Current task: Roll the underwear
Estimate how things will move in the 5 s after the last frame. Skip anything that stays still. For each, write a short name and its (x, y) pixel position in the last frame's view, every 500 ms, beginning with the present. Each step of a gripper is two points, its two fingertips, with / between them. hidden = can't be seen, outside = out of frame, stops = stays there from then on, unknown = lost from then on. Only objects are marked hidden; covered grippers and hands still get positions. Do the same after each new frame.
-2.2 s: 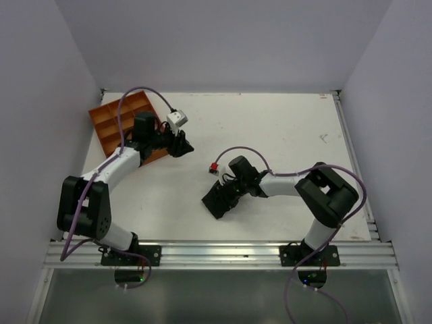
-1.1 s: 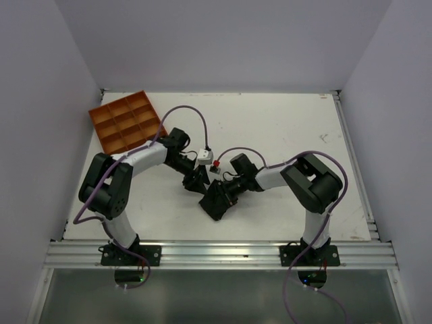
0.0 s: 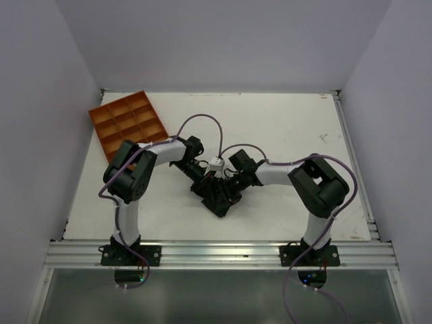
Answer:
black striped underwear: (216, 205) (217, 205) (216, 206) (215, 207) (214, 208) (213, 208) (213, 209) (212, 210) (210, 212) (208, 214) (206, 215)
robot's left gripper: (214, 200)/(213, 201) (215, 200)/(214, 202) (214, 202)/(213, 203) (213, 202)/(212, 203) (213, 201)/(212, 202) (212, 199)/(212, 201) (203, 178)/(205, 181) (209, 182)/(210, 183) (213, 185)/(213, 185) (215, 184)/(216, 184) (196, 157)/(198, 159)
robot's right gripper: (215, 211)/(219, 210) (222, 208)/(230, 206) (233, 194)/(245, 192) (215, 210)/(227, 196) (213, 218)/(221, 202) (214, 213)/(217, 208) (213, 215)/(216, 210) (213, 217)/(216, 211) (212, 220)/(214, 214) (210, 223)/(212, 217) (206, 226)/(209, 221)

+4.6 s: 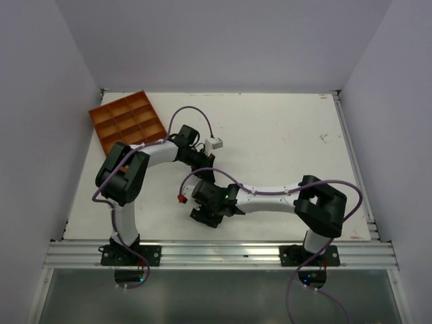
black striped underwear: (207, 215) (206, 215) (206, 211) (207, 210) (208, 210) (209, 209) (215, 207) (220, 206) (220, 208) (218, 212) (214, 213)
robot's left gripper: (213, 180)/(214, 181) (183, 147)/(187, 148) (166, 131)/(174, 135) (198, 180)/(198, 188) (206, 193)/(203, 202) (208, 206)/(206, 209) (213, 203)/(212, 205) (219, 204)/(219, 206) stops
robot's right gripper: (208, 224)/(210, 219) (206, 225)/(209, 220) (206, 220)/(208, 218) (209, 214)/(211, 214) (208, 214)/(209, 215) (209, 215)/(210, 216) (215, 213)/(221, 212) (234, 205)/(245, 202) (233, 208)/(246, 199) (220, 218)/(228, 204) (219, 217)/(225, 205)

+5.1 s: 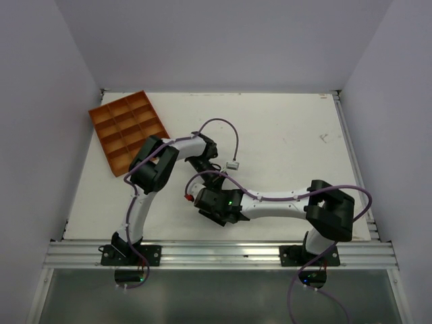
black striped underwear: (215, 212) (217, 208) (219, 206) (214, 204) (209, 202) (207, 201) (207, 203) (209, 205) (211, 206) (213, 207) (214, 206)
robot's left gripper: (220, 205)/(220, 206) (218, 196)/(215, 204) (200, 180)/(203, 191) (172, 152)/(187, 162) (162, 135)/(178, 137) (192, 173)/(197, 182) (204, 188)/(204, 197) (207, 198)/(207, 199) (211, 201)/(211, 201) stops
robot's right gripper: (220, 216)/(225, 206) (221, 213)/(223, 209) (221, 213)/(223, 209) (216, 211)/(218, 208) (210, 206)/(212, 205) (210, 205)/(212, 205) (211, 206)/(213, 206) (212, 208)/(214, 208) (215, 209)/(218, 209) (218, 208)/(223, 207) (221, 207)/(228, 205)

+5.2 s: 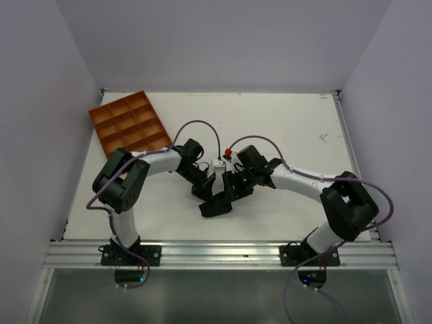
black striped underwear: (215, 205) (216, 206) (217, 209) (218, 214) (217, 214) (215, 217) (215, 217) (213, 215) (212, 215) (214, 215) (219, 208)
robot's left gripper: (213, 203)/(213, 203) (213, 203)/(213, 203) (214, 203)/(214, 203) (215, 205)/(215, 205) (214, 206)/(214, 206) (214, 207)/(214, 207) (214, 207)/(214, 207) (214, 206)/(214, 206) (215, 207)/(215, 207) (214, 205)/(214, 205) (217, 191)/(218, 191)
robot's right gripper: (224, 202)/(232, 199) (233, 201)/(243, 197) (218, 210)/(225, 194) (225, 215)/(226, 198) (222, 215)/(222, 197) (220, 213)/(219, 196) (219, 208)/(219, 203) (219, 213)/(220, 200) (219, 212)/(221, 197) (220, 205)/(220, 201) (227, 202)/(228, 196)

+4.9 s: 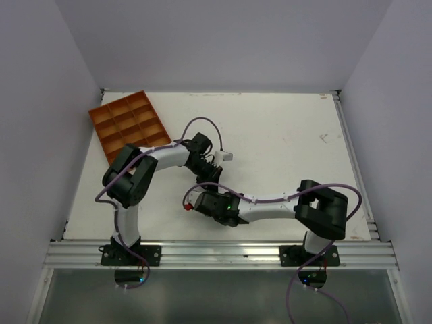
black striped underwear: (217, 209) (229, 200) (230, 184) (228, 175) (226, 172) (224, 174) (223, 177) (224, 177) (222, 174) stops
robot's left gripper: (217, 195)/(217, 196) (199, 149)/(200, 149) (192, 137)/(192, 137) (219, 170)/(220, 170) (217, 166)/(221, 168) (210, 153)/(218, 159) (208, 147)/(218, 153) (210, 140)/(216, 149) (208, 160)/(217, 168) (211, 154)/(218, 163) (212, 158)/(217, 164)
robot's right gripper: (225, 203)/(227, 197) (230, 199)/(233, 193) (231, 188)/(236, 184) (224, 172)/(229, 170) (223, 173)/(228, 171) (223, 176)/(228, 174) (222, 181)/(227, 179) (223, 181)/(227, 179) (219, 178)/(224, 176) stops

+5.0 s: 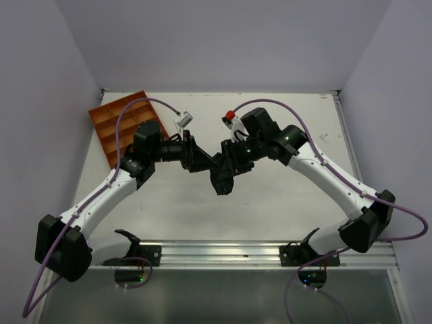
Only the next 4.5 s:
black striped underwear: (222, 174) (223, 175) (221, 177) (221, 183) (218, 181) (211, 175) (208, 173) (208, 173) (209, 172) (210, 168)
robot's left gripper: (212, 158)/(217, 164) (217, 160)/(217, 160) (217, 161)/(217, 162) (216, 150)/(215, 158) (209, 134)/(208, 139) (202, 134)/(207, 144) (199, 148)/(207, 157) (203, 157)/(207, 161) (208, 157)/(208, 157) (211, 151)/(211, 151)
robot's right gripper: (218, 178)/(223, 177) (219, 180)/(224, 178) (219, 182)/(222, 181) (216, 186)/(218, 184) (218, 186)/(216, 186) (207, 178)/(207, 178) (204, 177)/(206, 177) (204, 177)/(206, 177) (206, 177)/(209, 177) (207, 181)/(211, 179)

